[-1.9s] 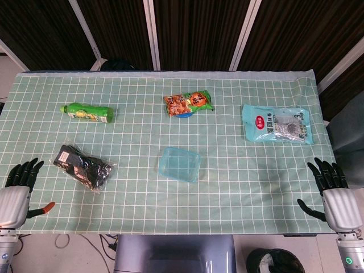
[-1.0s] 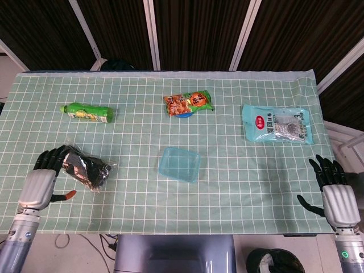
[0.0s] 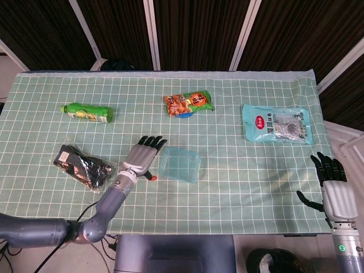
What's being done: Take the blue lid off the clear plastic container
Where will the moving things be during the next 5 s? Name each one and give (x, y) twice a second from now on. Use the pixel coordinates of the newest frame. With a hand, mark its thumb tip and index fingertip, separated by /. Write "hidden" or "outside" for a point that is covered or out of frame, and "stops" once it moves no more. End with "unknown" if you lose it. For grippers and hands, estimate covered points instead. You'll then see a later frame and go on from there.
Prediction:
blue plastic lid: (180, 164) (180, 164) (184, 165) (196, 172) (198, 180) (200, 185) (200, 188) stops
clear plastic container: (180, 165) (180, 165) (184, 166) (195, 172) (198, 181) (199, 185) stops
left robot hand: (156, 178)/(167, 140) (173, 182)/(186, 146) (181, 182)/(195, 149) (188, 188)/(207, 158) (189, 195)/(212, 167) (190, 200)/(213, 172) (193, 203)/(212, 174) stops
right robot hand: (297, 191)/(311, 155) (297, 191)/(311, 155) (295, 192)/(309, 156) (277, 197)/(287, 160) (235, 208)/(238, 171) (214, 212)/(215, 176) (208, 212)/(210, 175) (205, 211)/(207, 173) (204, 210)/(208, 172) stops

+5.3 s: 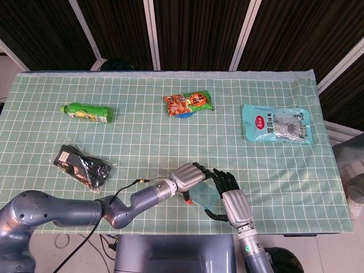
blue plastic lid: (200, 189) (199, 188) (199, 189) (199, 189) (199, 188) (202, 186) (206, 184) (216, 183) (231, 183) (234, 167) (239, 161)
clear plastic container: (199, 189) (198, 188) (198, 189) (197, 189) (197, 188) (198, 186) (200, 185) (198, 180) (196, 172) stops
left robot hand: (192, 204)/(212, 174) (191, 202)/(211, 174) (193, 206)/(214, 176) (191, 205)/(215, 176) (189, 205)/(216, 175) (188, 200)/(216, 170) (187, 198)/(214, 169) (175, 191)/(200, 159) (155, 179)/(177, 143) (135, 176)/(152, 136) (100, 185)/(108, 142)
right robot hand: (205, 210)/(209, 172) (201, 206)/(206, 169) (201, 205)/(205, 170) (201, 203)/(204, 171) (203, 199)/(204, 173) (205, 197)/(208, 185) (206, 197)/(210, 193) (209, 190)/(215, 189) (214, 177)/(222, 181) (239, 160)/(248, 135) (279, 163)/(295, 131)

